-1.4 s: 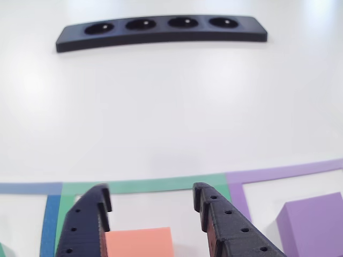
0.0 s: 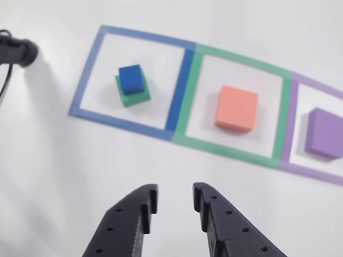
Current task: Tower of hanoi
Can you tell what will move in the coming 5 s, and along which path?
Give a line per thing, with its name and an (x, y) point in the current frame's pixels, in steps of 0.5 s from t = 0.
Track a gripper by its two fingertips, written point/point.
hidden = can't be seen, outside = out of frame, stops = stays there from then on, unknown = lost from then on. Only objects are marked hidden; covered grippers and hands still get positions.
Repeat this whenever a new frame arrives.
small blue cube: (131, 80) (121, 132) (113, 165) (110, 172) (116, 197) (139, 213) (152, 205) (151, 191) (153, 196) (164, 201) (168, 203)
black gripper: (153, 186)/(198, 185) (74, 192)/(199, 185) (27, 196)/(199, 185) (26, 197)/(199, 185) (26, 197)/(199, 185) (26, 196)/(199, 185) (39, 194)/(199, 185) (94, 187)/(199, 185) (115, 186)/(199, 185) (129, 186)/(200, 185) (135, 186)/(200, 185)

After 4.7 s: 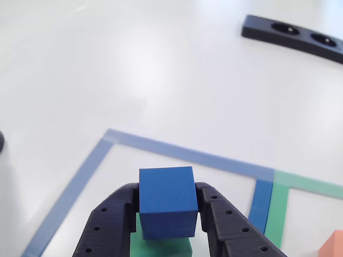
black gripper: (135, 186)/(200, 185) (135, 186)/(200, 185) (135, 186)/(200, 185) (135, 186)/(200, 185) (135, 186)/(200, 185) (135, 186)/(200, 185) (135, 186)/(200, 185) (135, 186)/(200, 185) (135, 186)/(200, 185) (135, 186)/(200, 185) (123, 186)/(199, 185)

